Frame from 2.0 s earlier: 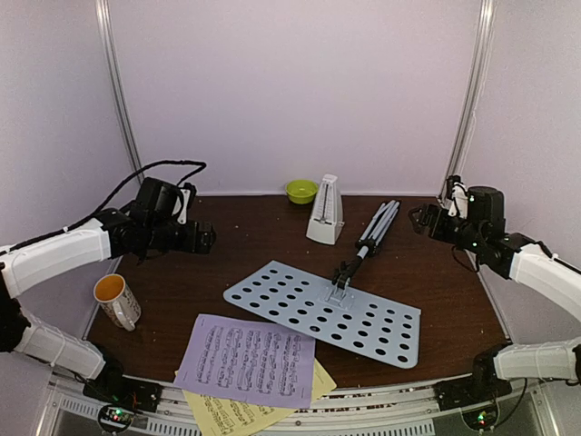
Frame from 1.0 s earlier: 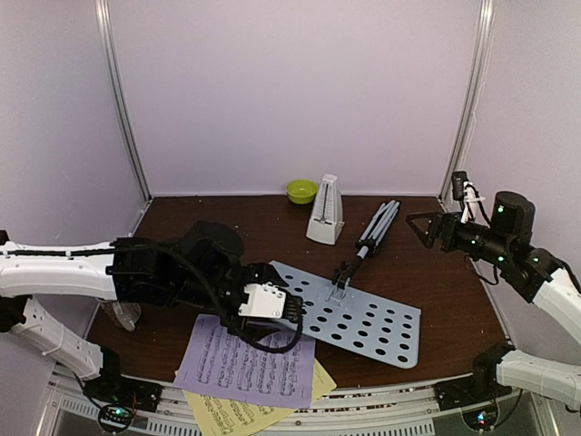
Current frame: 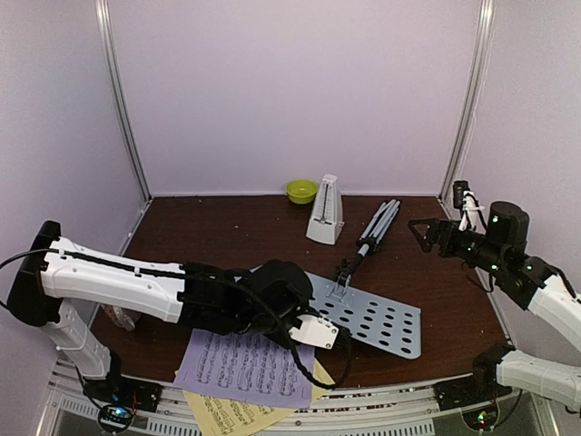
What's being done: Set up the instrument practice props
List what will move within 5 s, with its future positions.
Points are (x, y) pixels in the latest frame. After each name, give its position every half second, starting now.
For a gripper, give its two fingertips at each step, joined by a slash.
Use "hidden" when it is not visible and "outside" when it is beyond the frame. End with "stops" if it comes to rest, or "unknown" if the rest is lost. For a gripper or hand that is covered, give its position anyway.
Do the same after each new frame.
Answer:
light blue music stand: (332, 291) (309, 287) (292, 296) (288, 296) (286, 296) (284, 293) (283, 275) (299, 238) (360, 155) (391, 121) (405, 113)
robot's left gripper: (315, 314)/(314, 316) (273, 294)/(272, 295) (248, 297)/(247, 298) (243, 295)/(242, 296) (241, 294)/(240, 295) (240, 293)/(239, 294) (232, 226)/(221, 279) (142, 137)/(181, 190) (155, 151)/(198, 171) (190, 173)/(228, 190) (249, 198)/(279, 220)
robot's right gripper: (409, 223)/(434, 224) (407, 227)/(434, 217) (360, 264)/(373, 235) (336, 279)/(340, 249) (318, 275)/(318, 253) (312, 269)/(311, 259) (311, 264)/(310, 254) (317, 225)/(320, 213) (348, 163)/(355, 156) (364, 139)/(371, 136) (366, 114)/(372, 113)

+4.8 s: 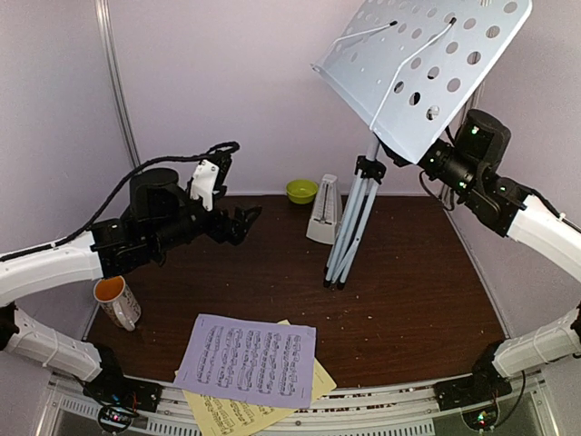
light blue music stand: (405, 114) (405, 112) (406, 112) (400, 116) (390, 126) (378, 132) (349, 134) (325, 120) (346, 114) (351, 119) (367, 128)
robot's left gripper: (227, 190)/(261, 210) (284, 210)/(300, 233) (301, 209)/(313, 227) (311, 203)/(321, 216) (303, 212)/(305, 217) (301, 202)/(307, 216) (288, 205)/(299, 227) (278, 204)/(290, 226) (277, 207)/(290, 230) stops
robot's right gripper: (370, 118)/(377, 118) (359, 107)/(361, 105) (363, 102)/(361, 99) (349, 113)/(349, 110) (341, 115)/(342, 112) (333, 122)/(335, 119) (316, 132)/(317, 127) (310, 106)/(307, 102) (337, 103)/(334, 99) (342, 114)/(338, 112) (351, 127)/(351, 124)

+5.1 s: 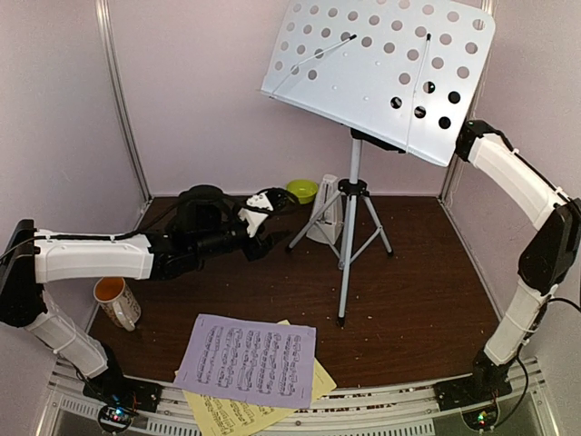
light blue music stand: (370, 130) (383, 134) (381, 134) (380, 134) (380, 134) (380, 134) (359, 134) (322, 135) (312, 133) (310, 132) (305, 127)
robot's left gripper: (277, 211)/(290, 233) (280, 212)/(293, 234) (287, 209)/(299, 231) (309, 198)/(317, 218) (334, 205)/(338, 219) (335, 210)/(336, 213) (317, 216)/(318, 219) (286, 220)/(288, 223) (280, 217)/(283, 220) stops
robot's right gripper: (354, 130)/(353, 126) (364, 135)/(364, 130) (361, 138)/(362, 131) (363, 161)/(367, 145) (380, 184)/(392, 174) (387, 215)/(403, 211) (382, 223)/(397, 219) (370, 226)/(384, 222) (333, 252)/(347, 244) (311, 279)/(324, 272) (312, 281)/(315, 278)

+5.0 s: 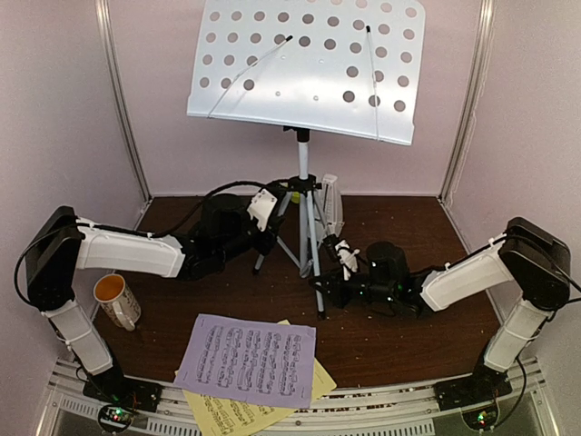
light blue music stand: (305, 127) (302, 124) (312, 131) (315, 128) stops
purple sheet music: (248, 360) (248, 360) (248, 360) (248, 360) (248, 360) (248, 360) (248, 360) (247, 360) (246, 360) (252, 348) (265, 335)
robot's left gripper: (277, 216)/(281, 219) (277, 225)/(280, 227) (283, 225)/(287, 228) (284, 217)/(287, 220) (280, 223)/(291, 235) (252, 240)/(268, 257) (234, 304)/(250, 316) (241, 317)/(255, 327) (242, 317)/(257, 325) (241, 311)/(258, 323) (215, 283)/(237, 300)
robot's right gripper: (311, 281)/(314, 279) (333, 284)/(336, 281) (336, 284)/(339, 282) (336, 272)/(339, 270) (340, 279)/(348, 274) (352, 271)/(366, 265) (338, 333)/(351, 333) (313, 348)/(324, 351) (302, 343)/(308, 347) (304, 339)/(304, 339) (320, 316)/(320, 316)

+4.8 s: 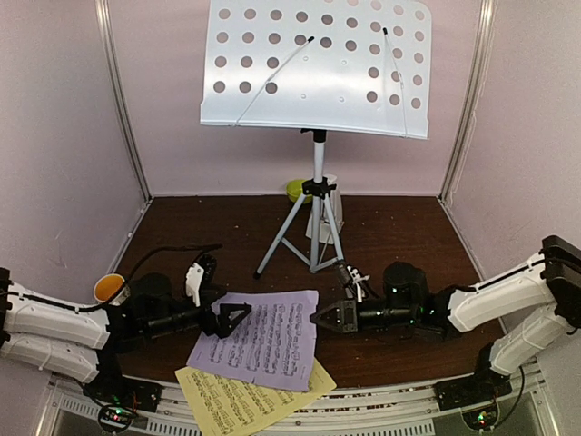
purple sheet music: (259, 338) (278, 328) (291, 322) (292, 315) (293, 292) (296, 274) (295, 270) (300, 271) (305, 272) (324, 215) (350, 129)
robot's left gripper: (226, 289)/(250, 308) (213, 287)/(231, 302) (233, 296)/(245, 310) (246, 290)/(247, 293) (244, 277)/(244, 277) (257, 265)/(257, 265) (258, 249)/(258, 250) (264, 252)/(264, 253) (270, 252)/(270, 253) (236, 201)/(244, 228) (191, 96)/(209, 116)
robot's right gripper: (311, 320)/(311, 320) (340, 313)/(340, 313) (346, 318)/(346, 318) (350, 317)/(350, 317) (360, 299)/(383, 269) (367, 274)/(392, 236) (346, 272)/(360, 231) (323, 268)/(328, 244) (316, 268)/(317, 267) (342, 225)/(342, 225) (391, 138)/(391, 138)

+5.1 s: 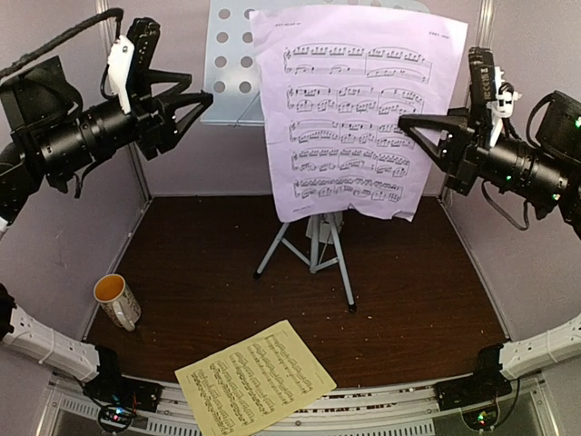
purple sheet music: (355, 112) (393, 68) (403, 53) (406, 49) (402, 53) (399, 54) (357, 54) (314, 44) (291, 43) stops
robot's left gripper: (192, 81)/(212, 99) (242, 51)/(269, 73) (269, 52)/(293, 76) (279, 57)/(290, 69) (288, 60)/(289, 62) (286, 58)/(287, 58) (285, 56)/(286, 56) stops
robot's right gripper: (401, 118)/(401, 118) (446, 57)/(446, 57) (440, 48)/(440, 48) (433, 51)/(433, 51) (432, 54)/(432, 54) (429, 57)/(429, 57) (390, 49)/(390, 49) (353, 27)/(353, 27) (325, 28)/(327, 24) (316, 32)/(326, 20) (324, 55)/(337, 41)

